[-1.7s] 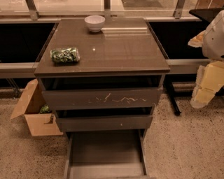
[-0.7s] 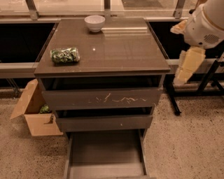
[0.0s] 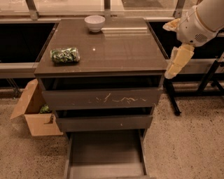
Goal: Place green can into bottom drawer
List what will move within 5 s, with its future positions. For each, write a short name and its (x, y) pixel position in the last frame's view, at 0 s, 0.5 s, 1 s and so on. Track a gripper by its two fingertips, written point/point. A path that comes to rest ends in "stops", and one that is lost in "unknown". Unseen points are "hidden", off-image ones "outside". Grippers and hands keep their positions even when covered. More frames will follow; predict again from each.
robot gripper: (168, 77)/(163, 27) (154, 71)/(150, 24) (140, 65)/(136, 22) (124, 60)/(119, 19) (108, 57)/(102, 19) (102, 56)/(96, 18) (95, 56)/(90, 18) (87, 56)/(83, 19) (79, 58)/(75, 22) (71, 60)/(68, 26) (67, 63)/(66, 32)

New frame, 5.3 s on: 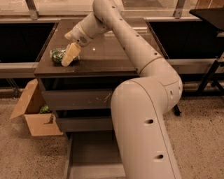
green can: (65, 55) (65, 55) (65, 55) (63, 55) (61, 55) (60, 54) (60, 51) (57, 53) (55, 55) (54, 69) (54, 73)
robot gripper: (64, 65)/(65, 36) (64, 67)/(66, 40) (65, 67)/(67, 42) (63, 65)/(65, 45) (62, 62)/(63, 47) (61, 60)/(61, 47) (61, 57)/(61, 44) (59, 59)/(58, 46) (56, 62)/(56, 47) (55, 77)/(55, 61) (54, 81)/(54, 65)

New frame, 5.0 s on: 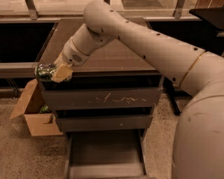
green can: (54, 73) (54, 83) (58, 99) (63, 111) (65, 113) (83, 128) (93, 138) (95, 140) (101, 146) (106, 151) (109, 154)
robot gripper: (54, 81)/(54, 65) (54, 92)/(54, 75) (58, 109)/(59, 90) (63, 122)/(64, 102) (65, 124)/(65, 104) (84, 137)/(83, 119) (95, 146)/(93, 129) (97, 148)/(95, 131) (104, 154)/(100, 138) (108, 158)/(104, 142) (110, 161)/(106, 145)

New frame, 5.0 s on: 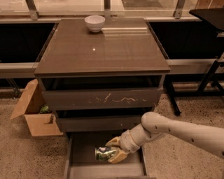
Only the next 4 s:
green can: (109, 154) (118, 155) (125, 156) (126, 155) (125, 153) (123, 151) (120, 148) (121, 152) (121, 155)
robot gripper: (110, 161)/(106, 145) (119, 163)/(116, 148) (126, 163)/(124, 149) (127, 161)/(125, 148) (126, 160)/(125, 147) (124, 157)/(123, 145) (121, 154)/(121, 143) (121, 156)/(121, 141) (121, 159)/(121, 139)

